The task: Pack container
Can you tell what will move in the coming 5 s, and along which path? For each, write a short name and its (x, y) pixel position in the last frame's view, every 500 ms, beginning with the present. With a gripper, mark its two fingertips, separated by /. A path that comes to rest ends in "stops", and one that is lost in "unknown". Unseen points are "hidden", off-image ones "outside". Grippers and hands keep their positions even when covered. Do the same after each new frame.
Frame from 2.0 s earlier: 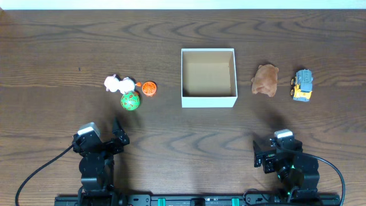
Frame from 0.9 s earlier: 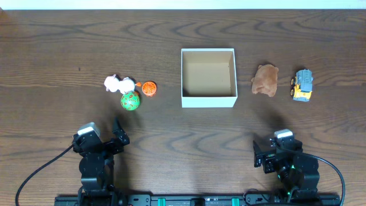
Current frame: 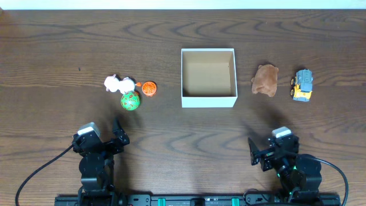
brown plush bear: (265, 80) (265, 80) (265, 80) (265, 80) (265, 80) (265, 80) (244, 52) (210, 53) (197, 64) (195, 71) (194, 74)
robot's left gripper: (88, 128)/(115, 119) (88, 123)/(117, 115) (87, 100)/(117, 91) (83, 94)/(112, 84) (83, 97)/(111, 86) stops
robot's right gripper: (249, 139)/(276, 130) (243, 134)/(269, 123) (251, 97)/(280, 90) (262, 77)/(290, 75) (261, 76)/(287, 78) (262, 82)/(268, 82) (248, 60)/(252, 60) (204, 56)/(208, 56) (190, 69)/(197, 69) (183, 68)/(203, 67) (189, 67)/(215, 65)

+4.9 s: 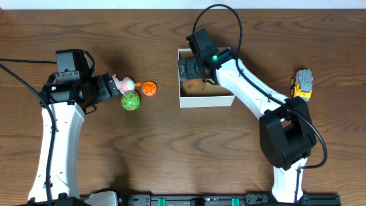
yellow and grey toy truck: (302, 85) (302, 85) (302, 85) (302, 85) (302, 86) (290, 80) (242, 54) (209, 62) (214, 64) stops
robot's right gripper: (184, 70)/(209, 68) (287, 40)/(320, 51) (297, 72)/(326, 81) (293, 81)/(317, 87) (297, 84)/(310, 88) (294, 86)/(305, 88) (230, 56)/(241, 50) (210, 70)/(213, 58) (218, 68)/(220, 58) (214, 64)/(228, 40) (281, 54)/(313, 59)

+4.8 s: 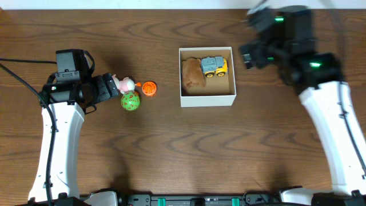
pink and white toy duck: (121, 85) (121, 85) (121, 85) (121, 85) (121, 84) (129, 81) (163, 82) (197, 83) (200, 89) stops
green patterned ball: (130, 101) (130, 101) (130, 101) (130, 101) (133, 102) (140, 104) (143, 104) (146, 103) (144, 103) hidden (134, 94)
robot's left gripper: (83, 97)/(111, 86) (93, 98)/(118, 88) (95, 81)/(119, 76) (100, 80)/(117, 76) (109, 84)/(115, 83) (105, 64)/(109, 63) (171, 58)/(175, 59) (190, 77)/(194, 77) (186, 83)/(197, 81) (182, 72)/(200, 69) (129, 89)/(151, 85)
robot's right gripper: (245, 47)/(276, 32) (299, 71)/(323, 90) (295, 76)/(318, 95) (294, 77)/(317, 97) (293, 80)/(316, 99) stops

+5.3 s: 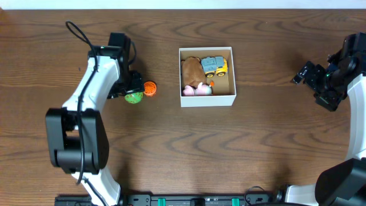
green patterned ball: (133, 94) (136, 95) (151, 81) (173, 62) (214, 67) (223, 88) (221, 92) stops
robot's left gripper: (118, 95)/(138, 91) (126, 94)/(145, 93) (130, 96)/(140, 95) (149, 61)/(160, 63) (211, 65)/(220, 69) (218, 82)/(234, 90) (211, 73)/(231, 82) (138, 72)/(164, 75) (139, 87)/(161, 87) (142, 89)/(162, 90) (145, 89)/(159, 90)

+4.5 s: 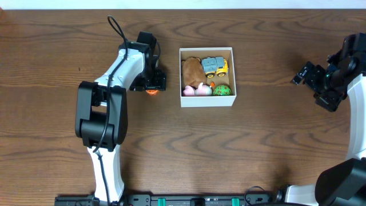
small round orange toy: (152, 87) (151, 89) (151, 91) hidden hidden hidden (216, 79) stops
robot's left gripper: (142, 89)/(162, 90) (146, 89)/(159, 90) (143, 87)/(156, 88) (175, 53)/(189, 58) (204, 76)/(215, 82) (190, 66)/(214, 79) (95, 66)/(136, 72) (81, 80)/(122, 81) stops
robot's right gripper: (293, 81)/(316, 100) (293, 81)/(316, 100) (293, 82)/(316, 101) (293, 82)/(316, 101) (293, 82)/(315, 101) (288, 75)/(310, 92) (285, 81)/(315, 80) (289, 122)/(333, 109) (288, 125)/(330, 113) (287, 121)/(329, 110) (259, 128)/(290, 117)

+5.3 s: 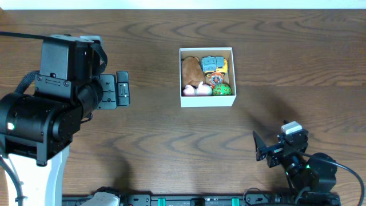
robot's left gripper: (81, 80)/(122, 81) (81, 80)/(122, 81) (81, 80)/(122, 81) (81, 80)/(122, 81) (72, 67)/(114, 64) (67, 105)/(103, 95) (75, 129)/(105, 117) (81, 134)/(110, 123) (87, 135)/(115, 126) (89, 137)/(117, 127) (92, 138)/(118, 129)

